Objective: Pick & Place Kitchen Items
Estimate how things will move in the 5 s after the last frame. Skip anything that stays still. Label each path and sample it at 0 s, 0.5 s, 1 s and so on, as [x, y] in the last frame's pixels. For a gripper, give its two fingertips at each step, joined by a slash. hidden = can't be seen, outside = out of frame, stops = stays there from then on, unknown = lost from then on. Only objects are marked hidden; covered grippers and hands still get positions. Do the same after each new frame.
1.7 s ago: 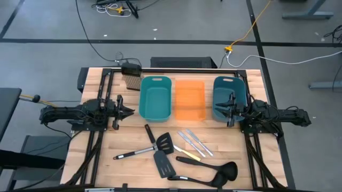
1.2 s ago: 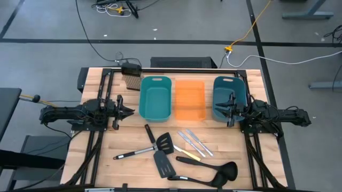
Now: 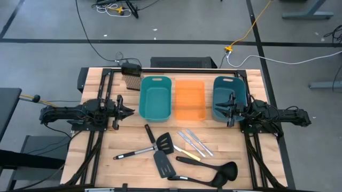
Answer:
robot's left gripper: [135, 111]/[134, 113] [135, 111]/[134, 113] [135, 111]/[134, 113] [134, 110]/[134, 112] [134, 111]/[134, 113] [130, 107]/[130, 107] [127, 98]/[127, 98] [126, 109]/[126, 109] [130, 125]/[131, 127] [130, 134]/[131, 145] [131, 144]/[131, 155]

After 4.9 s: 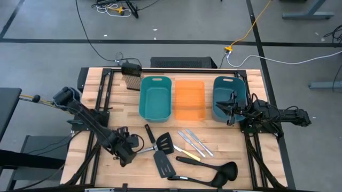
black slotted spatula with steel shaft: [145, 149] [145, 149] [145, 149] [145, 149] [141, 149] [136, 148] [133, 148] [133, 149] [133, 154] [133, 159] [129, 160]
grey turner with black handle: [159, 153] [159, 153] [159, 153] [159, 153] [158, 153] [155, 152] [152, 152] [151, 152] [153, 153] [155, 154] [155, 156]
robot's left gripper: [130, 142]/[131, 153] [132, 148]/[133, 160] [134, 149]/[134, 160] [133, 151]/[133, 155] [129, 150]/[129, 154] [122, 146]/[122, 149] [122, 147]/[122, 150] [118, 147]/[117, 150] [120, 153]/[120, 156] [121, 157]/[121, 160] [113, 158]/[112, 161]

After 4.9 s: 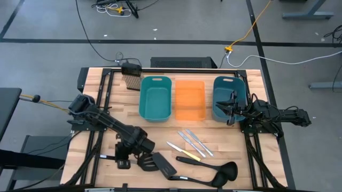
black slotted spatula with steel shaft: [131, 160] [122, 161] [132, 161] [150, 114] [160, 80] [155, 79] [150, 78] [148, 81] [148, 87] [148, 94] [150, 99]
robot's left gripper: [115, 159]/[115, 162] [107, 157]/[106, 160] [117, 150]/[116, 154] [142, 110]/[142, 113] [146, 61]/[146, 64] [134, 60]/[133, 63] [134, 71]/[134, 74] [136, 69]/[134, 72] [132, 78]/[130, 80] [136, 85]/[134, 87] [140, 91]/[138, 93]

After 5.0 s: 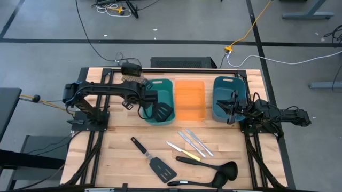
robot's left gripper: [140, 91]/[138, 94] [140, 96]/[138, 98] [141, 93]/[137, 99] [137, 87]/[132, 94] [135, 91]/[135, 95] [134, 94]/[134, 94] [133, 103]/[133, 103] [134, 108]/[134, 108] [134, 110]/[134, 110] stops
robot's right gripper: [217, 103]/[217, 101] [217, 103]/[217, 101] [217, 103]/[217, 101] [217, 103]/[217, 101] [217, 103]/[217, 101] [218, 104]/[218, 102] [217, 105]/[218, 102] [217, 105]/[217, 103] [217, 103]/[217, 101] [200, 122]/[200, 122] [182, 143]/[183, 139]

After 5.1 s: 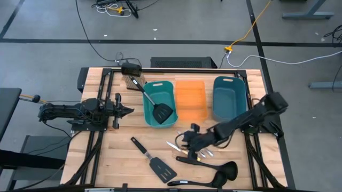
yellow-handled knife: [184, 151] [184, 151] [184, 151] [184, 151] [184, 149] [183, 148] [180, 147] [193, 132] [209, 114] [217, 108] [220, 102]
robot's right gripper: [181, 146]/[182, 141] [182, 153]/[182, 149] [184, 155]/[185, 150] [187, 152]/[188, 149] [187, 150]/[187, 148] [186, 149]/[186, 147] [183, 149]/[183, 147] [190, 141]/[190, 139] [211, 116]/[212, 113] [217, 111]/[217, 109] [218, 108]/[219, 106]

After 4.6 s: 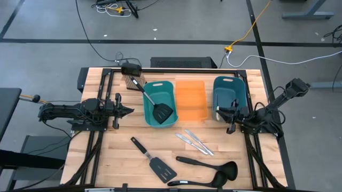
yellow-handled knife: [217, 108] [220, 101] [208, 84] [198, 80] [192, 91] [189, 93] [189, 98] [190, 101] stops
robot's right gripper: [218, 110]/[218, 108] [220, 104]/[221, 102] [223, 81]/[224, 79] [198, 84]/[200, 83] [193, 94]/[195, 93] [191, 96]/[192, 95] [191, 101]/[192, 100] [190, 105]/[192, 103] [191, 89]/[195, 85] [215, 79]/[215, 78] [219, 98]/[219, 97]

